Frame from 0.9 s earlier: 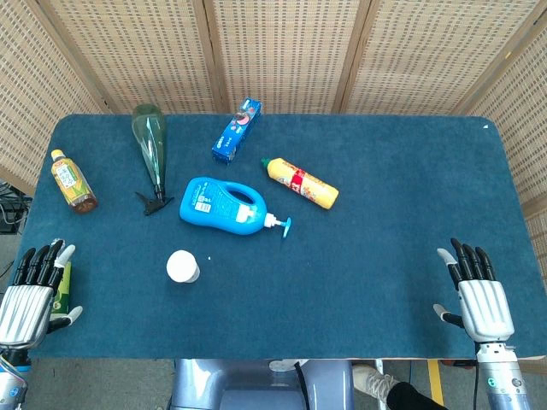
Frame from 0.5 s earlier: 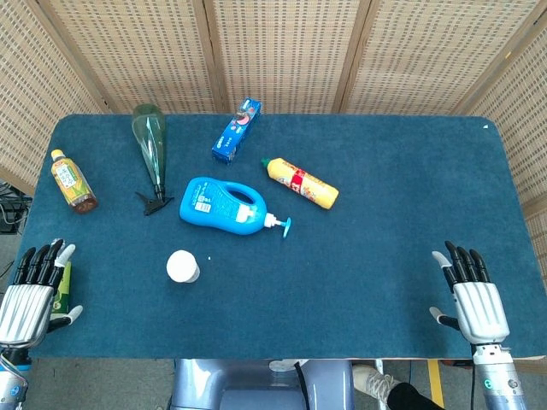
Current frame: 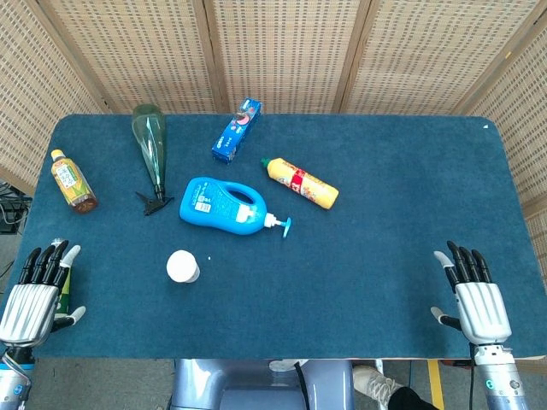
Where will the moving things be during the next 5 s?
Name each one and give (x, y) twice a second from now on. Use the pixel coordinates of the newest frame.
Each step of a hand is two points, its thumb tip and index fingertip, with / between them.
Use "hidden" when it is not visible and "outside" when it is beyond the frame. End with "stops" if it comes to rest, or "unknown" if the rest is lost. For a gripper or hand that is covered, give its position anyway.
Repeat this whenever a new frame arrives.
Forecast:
white paper cup: (183, 266) (183, 266) (183, 266) (183, 266) (187, 268) (196, 264) (197, 264) (189, 271) stops
left hand: (84, 308)/(79, 247) (114, 296)/(119, 244) (148, 286)/(161, 239) (170, 287)/(188, 239) (179, 282)/(192, 246) (191, 276)/(200, 248) (194, 274)/(199, 250) (181, 285)/(187, 255) (174, 285)/(182, 245) (184, 285)/(196, 248) (191, 287)/(202, 252)
right hand: (432, 308)/(435, 252) (434, 308)/(437, 251) (437, 307)/(443, 250) (440, 306)/(448, 249) (441, 306)/(449, 249) (441, 308)/(449, 250) stops

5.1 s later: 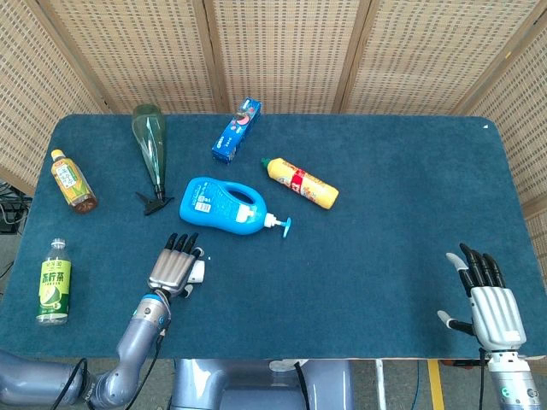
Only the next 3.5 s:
white paper cup: (185, 270) (188, 270) (197, 267) (201, 266) (196, 275) (191, 278) (184, 278) (184, 278)
left hand: (191, 287)/(203, 253) (197, 286)/(207, 258) (205, 279)/(212, 253) (209, 277)/(215, 250) (202, 285)/(209, 259) (196, 290)/(202, 264) (178, 290)/(185, 245) (139, 282)/(142, 233)
right hand: (438, 312)/(447, 254) (437, 313)/(444, 255) (436, 313)/(443, 255) (435, 314)/(442, 256) (434, 314)/(441, 256) (433, 314)/(439, 256) stops

